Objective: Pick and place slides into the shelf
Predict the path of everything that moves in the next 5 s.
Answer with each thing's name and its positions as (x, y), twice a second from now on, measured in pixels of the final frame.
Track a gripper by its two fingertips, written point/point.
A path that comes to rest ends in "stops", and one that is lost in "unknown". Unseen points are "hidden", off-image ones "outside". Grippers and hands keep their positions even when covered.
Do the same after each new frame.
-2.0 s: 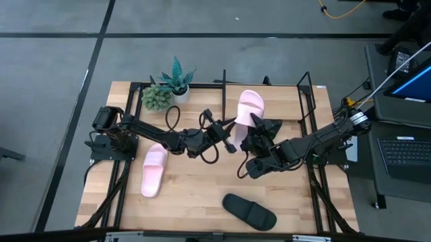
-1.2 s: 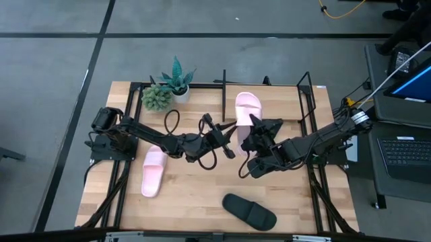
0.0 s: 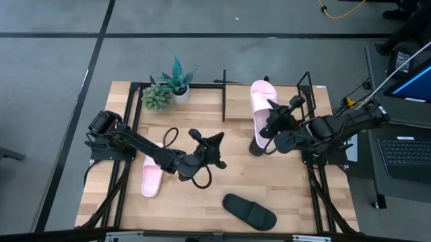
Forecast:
pink slide sandal: (264, 114) (274, 108) (283, 105) (289, 109) (289, 108) stops
robot's left gripper: (223, 132)/(223, 132) (217, 131)/(217, 131) (208, 128)/(208, 128) stops
robot's right gripper: (267, 101)/(268, 101) (276, 96)/(276, 95) (285, 92)/(285, 91) (291, 97)/(291, 97) (291, 95)/(291, 95) (292, 90)/(293, 90) (290, 89)/(290, 88) (292, 92)/(292, 91) stops

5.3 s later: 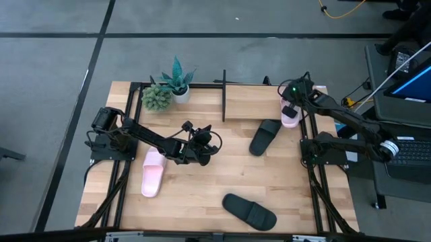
robot's right gripper: (291, 94)/(292, 94) (289, 95)/(289, 94) (288, 95)/(289, 94) (286, 97)/(288, 93) (286, 98)/(289, 93) (286, 99)/(290, 93) (280, 103)/(283, 98) (280, 99)/(282, 93) (278, 100)/(279, 94) (279, 98)/(280, 92) (279, 94)/(280, 94)

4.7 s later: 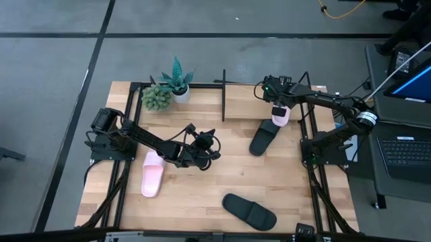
pink slide sandal: (284, 105) (284, 104) (283, 103) (284, 102) (287, 102) (290, 102) (292, 103) stops
robot's right gripper: (278, 97)/(279, 92) (280, 94)/(280, 94) (282, 94)/(282, 93) (282, 92)/(282, 92) (285, 89)/(285, 89) (286, 91)/(286, 90) (287, 94)/(287, 93) (288, 93)/(288, 93) (291, 95)/(290, 93) (291, 96)/(289, 92) (292, 95)/(290, 89)

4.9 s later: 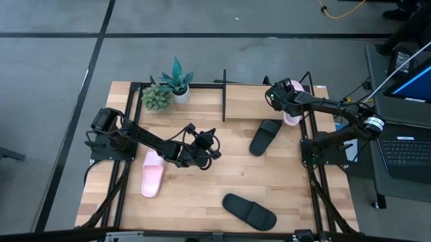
robot's left gripper: (215, 129)/(215, 129) (215, 129)/(215, 129) (215, 129)/(215, 129) (215, 129)/(215, 129) (215, 130)/(215, 130) (213, 137)/(213, 137) (214, 157)/(214, 157) (184, 157)/(184, 157) (162, 165)/(162, 165) (149, 170)/(149, 170) (148, 167)/(148, 167)
robot's right gripper: (292, 95)/(290, 89) (293, 97)/(291, 91) (290, 99)/(287, 91) (292, 101)/(290, 93) (277, 102)/(279, 93) (251, 112)/(256, 104) (244, 143)/(246, 134) (247, 146)/(248, 137) stops

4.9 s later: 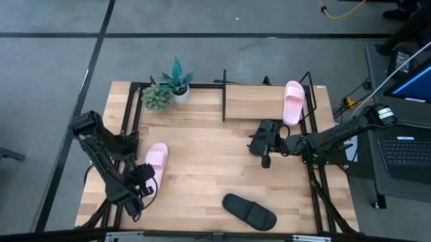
pink slide sandal: (154, 169) (154, 169) (154, 169) (154, 169) (154, 169) (154, 169) (154, 169) (155, 169) (155, 173) (156, 177) (162, 175)
robot's left gripper: (148, 168)/(148, 168) (148, 166)/(148, 166) (144, 169)/(144, 169) (143, 172)/(143, 172) (145, 171)/(145, 171) (143, 170)/(145, 172) (143, 164)/(146, 169) (143, 160)/(147, 164) (147, 164)/(149, 166) (151, 168)/(152, 168) (155, 165)/(155, 165)

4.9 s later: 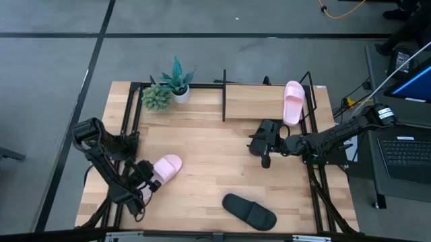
pink slide sandal: (159, 177) (172, 167) (186, 157) (198, 149) (203, 147) (209, 146) (214, 145) (215, 145) (216, 145) (218, 145) (221, 146)
robot's left gripper: (154, 166)/(154, 166) (163, 153)/(163, 153) (178, 143)/(179, 144) (191, 141)/(192, 142) (203, 137)/(203, 137) (207, 137)/(207, 137) (207, 136)/(207, 136) (209, 136)/(209, 136) (211, 136)/(211, 136) (214, 138)/(214, 138) (214, 141)/(215, 141)
robot's right gripper: (246, 146)/(248, 137) (246, 146)/(248, 137) (246, 146)/(248, 137) (246, 146)/(248, 137) (246, 146)/(248, 137) (246, 146)/(248, 137) (235, 154)/(236, 144) (219, 151)/(222, 143) (218, 148)/(222, 140) (221, 146)/(225, 138) (224, 141)/(228, 134)

